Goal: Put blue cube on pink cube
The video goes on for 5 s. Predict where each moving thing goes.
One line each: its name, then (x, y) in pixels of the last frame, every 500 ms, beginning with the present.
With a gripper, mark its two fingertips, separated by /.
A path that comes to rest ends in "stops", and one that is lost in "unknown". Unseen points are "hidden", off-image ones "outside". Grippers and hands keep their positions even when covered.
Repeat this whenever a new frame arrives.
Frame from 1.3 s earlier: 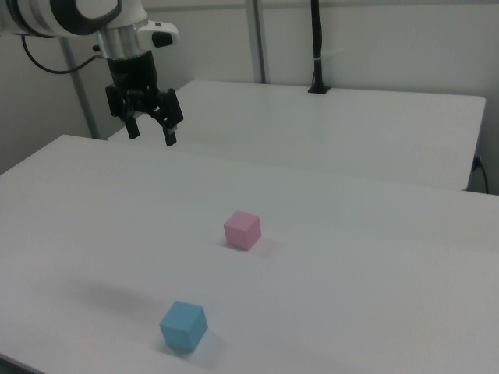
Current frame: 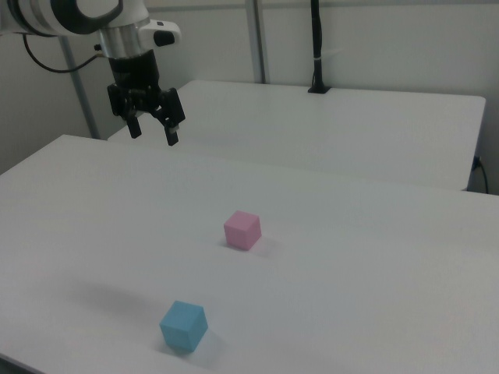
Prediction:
blue cube: (184, 326) (184, 326) (184, 326) (184, 326) (184, 326) (184, 327) (185, 327) (185, 327) (185, 322) (182, 302) (166, 237)
gripper: (171, 143)/(137, 137) (142, 159)/(108, 151) (121, 182)/(84, 173) (147, 224)/(111, 213) (177, 276)/(141, 266) (202, 308)/(164, 299) (198, 323)/(160, 314) (201, 329)/(164, 321) (198, 331)/(172, 325) (197, 318)/(171, 313) (181, 246)/(153, 243)

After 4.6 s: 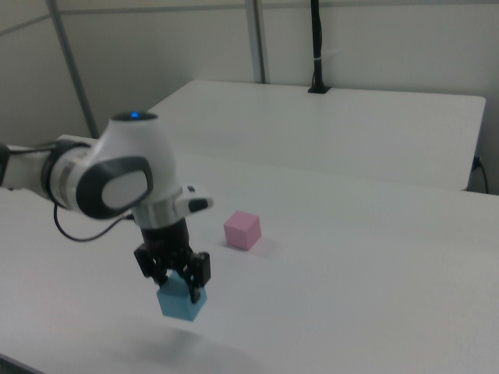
blue cube: (182, 296) (160, 213) (176, 189) (192, 165) (207, 174) (222, 189) (237, 203) (238, 205) (239, 207) stops
gripper: (195, 302)/(168, 297) (174, 220)/(146, 217) (167, 181)/(138, 178) (202, 165)/(177, 162) (222, 171)/(199, 169) (236, 185)/(214, 182) (246, 206)/(225, 202) (247, 210)/(228, 204) (248, 210)/(228, 204) (252, 210)/(223, 201) (235, 171)/(205, 164)

